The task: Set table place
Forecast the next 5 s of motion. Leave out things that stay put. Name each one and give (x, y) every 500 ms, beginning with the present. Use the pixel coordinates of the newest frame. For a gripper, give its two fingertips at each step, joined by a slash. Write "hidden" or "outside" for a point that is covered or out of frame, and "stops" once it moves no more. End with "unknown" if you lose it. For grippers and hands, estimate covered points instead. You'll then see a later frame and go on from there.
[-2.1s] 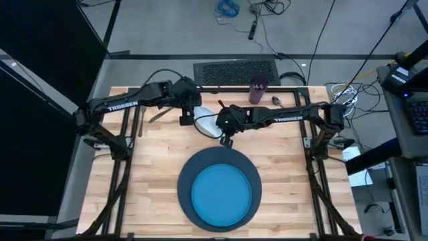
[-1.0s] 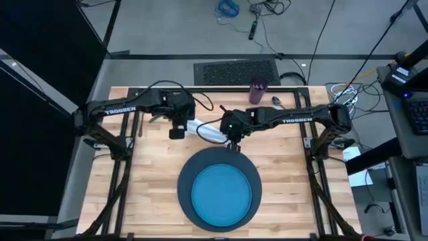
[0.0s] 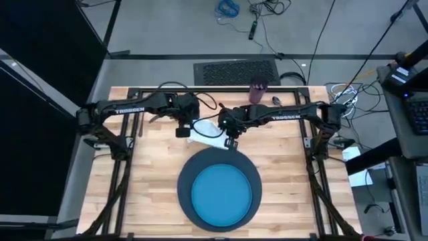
white napkin: (208, 134) (209, 130) (210, 130) (211, 130) (210, 132) (207, 139) (213, 139) (217, 139) stops
left gripper: (194, 122)/(194, 119) (198, 117)/(198, 114) (195, 120)/(195, 117) (191, 123)/(191, 120) (189, 128)/(189, 126) (189, 138)/(189, 135) (195, 133)/(195, 130) (199, 130)/(199, 128) (199, 131)/(199, 126) (200, 134)/(200, 124) (202, 136)/(204, 128)
right gripper: (223, 129)/(223, 127) (222, 123)/(223, 120) (226, 127)/(227, 124) (231, 130)/(231, 127) (231, 136)/(231, 133) (225, 145)/(225, 143) (229, 138)/(229, 135) (231, 134)/(231, 131) (231, 134)/(231, 129) (231, 132)/(233, 123) (239, 125)/(243, 111)

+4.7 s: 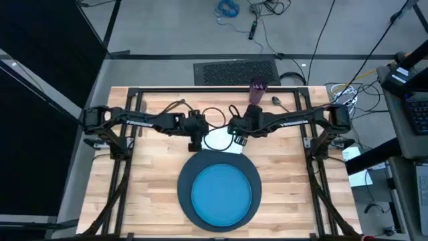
white napkin: (218, 139) (218, 139) (217, 138) (179, 137) (170, 155) stops
left gripper: (201, 136)/(201, 124) (203, 137)/(207, 131) (203, 135)/(205, 132) (171, 135)/(173, 132) (165, 149)/(167, 147) (158, 150)/(161, 148) (155, 155)/(158, 155) (156, 159)/(154, 159) (160, 151)/(153, 151) (164, 146)/(156, 146) (167, 151)/(163, 150)
right gripper: (231, 131)/(233, 120) (244, 120)/(250, 106) (255, 124)/(261, 108) stops

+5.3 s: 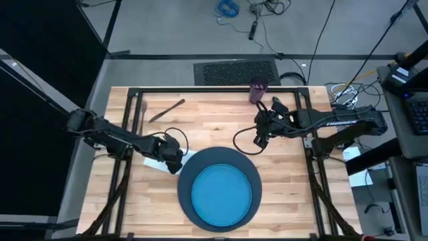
white napkin: (170, 159) (162, 177) (155, 195) (157, 194) (160, 191) stops
left gripper: (169, 154)/(167, 152) (163, 168)/(161, 166) (158, 181)/(156, 180) (159, 181)/(157, 179) (162, 179)/(160, 177) (163, 180)/(160, 179) (164, 182)/(161, 182) (168, 181)/(161, 180) (171, 161)/(156, 159) (168, 120)/(148, 116) (154, 98)/(139, 92)
right gripper: (257, 127)/(263, 110) (257, 127)/(263, 110) (257, 127)/(263, 110) (257, 126)/(263, 110) (257, 126)/(263, 110) (257, 126)/(263, 110) (257, 126)/(263, 110) (257, 126)/(263, 110) (254, 128)/(261, 110) (241, 138)/(247, 114) (233, 141)/(235, 129)

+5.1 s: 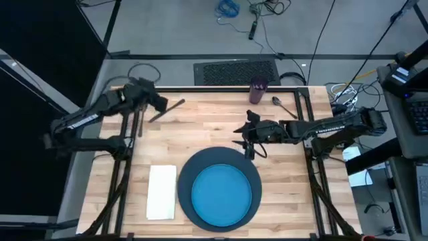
metal fork: (142, 118) (142, 118) (142, 118) (142, 118) (142, 118) (143, 118) (144, 118) (144, 118) (143, 117) (148, 130) (154, 148)
left gripper: (151, 94)/(137, 88) (152, 97)/(138, 92) (151, 104)/(139, 100) (149, 112)/(139, 109) (148, 113)/(140, 111) (147, 114)/(142, 112) (147, 114)/(143, 114) (146, 114)/(144, 114) (145, 112)/(143, 112) (150, 125)/(148, 124) (157, 141)/(154, 140)
right gripper: (232, 141)/(233, 132) (236, 142)/(237, 137) (238, 143)/(239, 140) (238, 143)/(239, 140) (238, 143)/(240, 140) (238, 143)/(240, 140) (239, 143)/(240, 141) (239, 143)/(240, 141) (239, 143)/(240, 141) (241, 145)/(242, 143) (243, 148)/(244, 145)

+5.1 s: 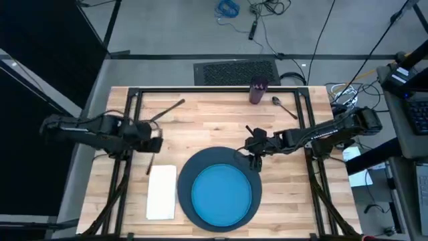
metal fork: (155, 151) (158, 168) (160, 185) (161, 189) stops
left gripper: (158, 145)/(156, 143) (161, 162)/(158, 161) (163, 180)/(160, 179) (164, 184)/(161, 183) (165, 185)/(162, 183) (167, 185)/(158, 181) (177, 164)/(170, 160) (186, 144)/(181, 139) (183, 134)/(179, 129) (177, 127)/(173, 122) (175, 118)/(169, 113)
right gripper: (243, 149)/(244, 146) (244, 152)/(244, 149) (245, 155)/(245, 152) (245, 155)/(245, 153) (245, 155)/(245, 153) (245, 155)/(245, 153) (237, 154)/(237, 151) (230, 152)/(230, 150) (212, 142)/(212, 137) (191, 131)/(191, 122) (195, 121)/(195, 112)

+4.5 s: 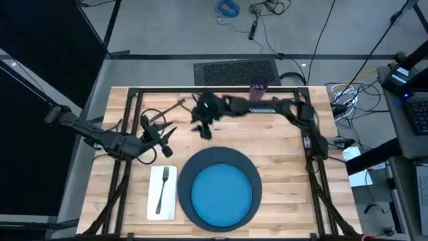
metal table knife: (167, 110) (167, 110) (167, 110) (167, 110) (167, 110) (172, 111) (189, 114) (193, 115) stops
left gripper: (177, 127)/(173, 122) (175, 118)/(169, 113) (174, 107)/(166, 103) (170, 109)/(162, 102) (169, 112)/(164, 107) (172, 113)/(171, 110) (185, 114)/(185, 111) (179, 108)/(179, 106) (178, 109)/(177, 106) (179, 108)/(178, 106) (181, 107)/(180, 105)
right gripper: (191, 131)/(191, 122) (195, 121)/(195, 112) (203, 115)/(203, 105) (212, 111)/(212, 101) (217, 106)/(217, 95) (220, 106)/(220, 95) (217, 106)/(217, 97) (209, 112)/(210, 103) (203, 118)/(204, 109) (200, 118)/(201, 110) (200, 118)/(201, 110)

